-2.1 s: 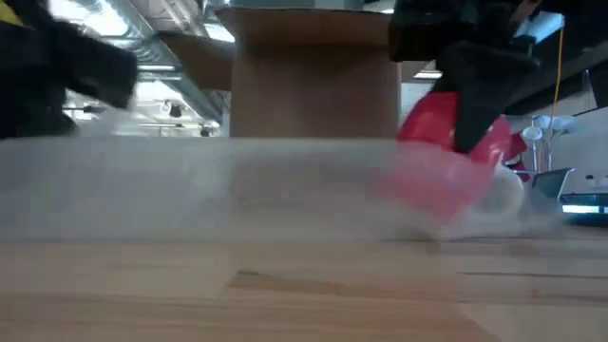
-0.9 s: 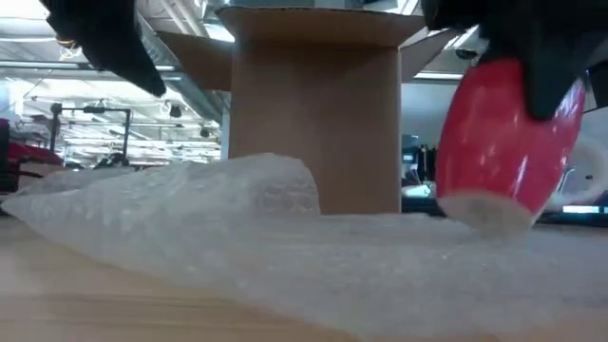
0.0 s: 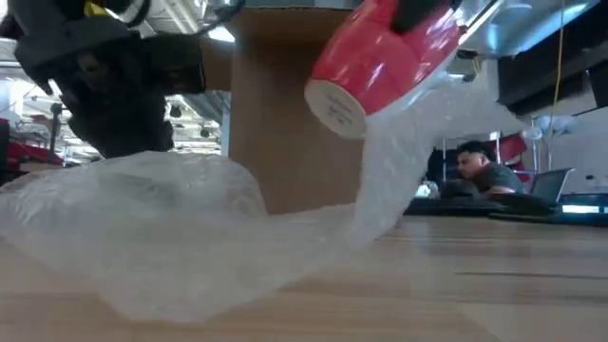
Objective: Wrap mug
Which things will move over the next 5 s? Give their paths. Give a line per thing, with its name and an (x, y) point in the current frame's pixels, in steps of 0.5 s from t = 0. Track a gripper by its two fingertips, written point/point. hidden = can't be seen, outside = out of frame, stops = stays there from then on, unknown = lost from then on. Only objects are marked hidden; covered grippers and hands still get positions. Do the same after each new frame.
red and white mug: (389, 59) (367, 81) (408, 136) (382, 132) (288, 98) (258, 119) (279, 160) (302, 163) (315, 170) (329, 174) (356, 140)
bubble wrap sheet: (242, 207) (219, 201) (210, 210) (204, 256) (204, 256) (205, 256) (205, 250) (196, 240) (201, 231) (210, 236) (247, 251)
left gripper: (165, 192)/(131, 190) (192, 209)/(163, 205) (108, 176)/(87, 171) (73, 141)/(63, 138) (112, 166)/(100, 165) (132, 197)/(118, 197) (101, 229)/(84, 229) (29, 214)/(9, 214) outside outside outside
right gripper: (399, 32)/(397, 21) (375, 65)/(376, 52) (414, 123)/(408, 111) (394, 117)/(388, 106) (297, 66)/(302, 56) (268, 88)/(276, 78) (290, 136)/(295, 125) (309, 148)/(314, 137) (313, 165)/(317, 155) (321, 175)/(324, 165) (348, 133)/(350, 122)

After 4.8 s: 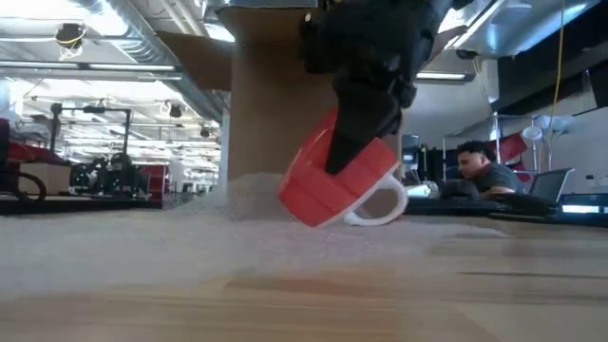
red and white mug: (339, 171) (381, 93) (323, 73) (320, 106) (296, 107) (285, 124) (279, 150) (257, 151) stops
bubble wrap sheet: (219, 241) (290, 266) stops
right gripper: (331, 173)/(334, 162) (374, 72)/(374, 62) (313, 33)/(316, 27) (313, 88)/(314, 82) (285, 85)/(290, 79) (273, 102)/(278, 96) (270, 119)/(284, 117) (255, 68)/(288, 91) (315, 24)/(325, 62) (391, 67)/(394, 66) (458, 112)/(448, 94)

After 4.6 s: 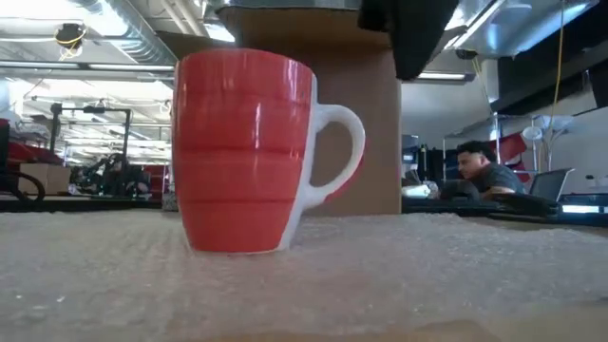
bubble wrap sheet: (290, 266) (290, 266) (290, 266) (290, 266) (290, 266) (290, 266) (289, 266) (287, 266) (270, 250) (252, 228) (246, 212)
left gripper: outside outside outside (76, 160)/(63, 163) outside outside outside outside outside (74, 61)/(58, 68) (169, 29)/(151, 34)
right gripper: (407, 79)/(409, 68) (471, 120)/(458, 101) (536, 161)/(507, 133) (600, 201)/(557, 165) (605, 166)/(571, 162) (606, 142)/(578, 158) (606, 139)/(576, 155) (606, 139)/(576, 155) (606, 137)/(574, 155) (606, 128)/(569, 151) (554, 99)/(526, 128)

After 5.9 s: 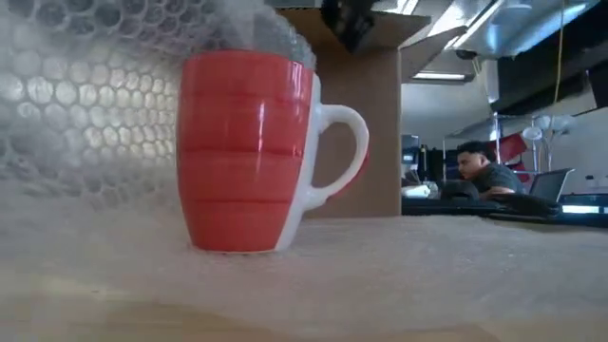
bubble wrap sheet: (252, 201) (252, 204) (252, 206) (252, 207) (252, 207) (252, 206) (251, 205) (250, 205) (250, 206) (262, 200) (260, 187)
left gripper: (226, 51)/(209, 48) (214, 44)/(196, 41) (202, 37)/(184, 35) (160, 43)/(140, 41) outside outside outside (166, 38)/(147, 36) (180, 51)/(160, 49) (201, 59)/(180, 56) (187, 56)/(163, 55)
right gripper: (328, 11)/(351, 52) (302, 34)/(350, 70) (276, 56)/(348, 88) (266, 70)/(346, 102) (255, 60)/(328, 77) (259, 74)/(309, 84) (257, 83)/(292, 93) (247, 78)/(280, 87) (252, 71)/(288, 83) outside (245, 8)/(295, 27)

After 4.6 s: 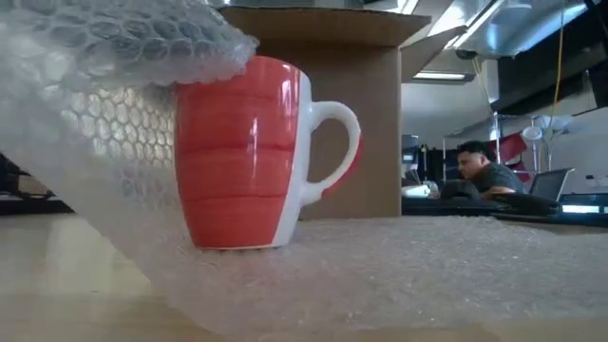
red and white mug: (255, 151) (257, 151) (257, 151) (261, 154) (266, 158) (254, 153) (233, 143) (234, 143) (240, 144) (235, 143) (220, 140)
bubble wrap sheet: (266, 198) (258, 184) (260, 190) (283, 190) (305, 190) (292, 186) (252, 181) (249, 184) (247, 196) (246, 203) (244, 203)
left gripper: (204, 59)/(184, 55) (182, 55)/(158, 55) (133, 48)/(99, 48) outside outside outside (67, 100)/(30, 96) (59, 100)/(29, 102) (103, 98)/(52, 105) (124, 88)/(70, 96) (109, 76)/(75, 81)
right gripper: outside (245, 8)/(295, 27) (249, 23)/(298, 41) (272, 48)/(308, 57) (295, 73)/(317, 74) (287, 79)/(309, 79) (252, 62)/(285, 67) (242, 50)/(273, 56) (240, 51)/(270, 57) (236, 54)/(267, 60) (226, 52)/(258, 59)

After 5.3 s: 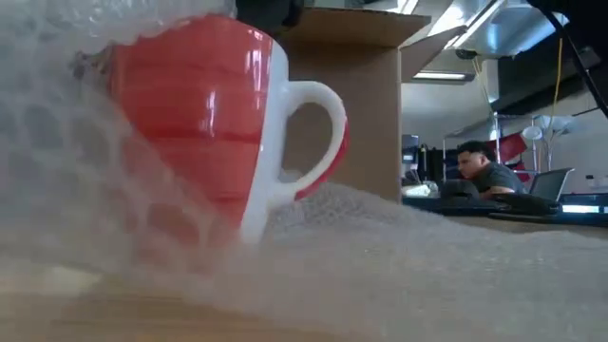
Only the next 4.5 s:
red and white mug: (212, 139) (211, 139) (213, 141) (216, 141) (220, 142) (214, 140) (211, 139) (209, 138) (201, 132) (206, 133)
bubble wrap sheet: (242, 203) (243, 204) (245, 207) (257, 198) (268, 190) (271, 188) (279, 180) (290, 168) (294, 155) (295, 148)
right gripper: (220, 51)/(253, 59) (223, 53)/(255, 61) (228, 57)/(262, 66) (233, 60)/(267, 69) (238, 64)/(271, 72) (241, 61)/(273, 71) (241, 59)/(274, 70) (240, 57)/(273, 68) (234, 46)/(267, 57) (238, 44)/(269, 55)

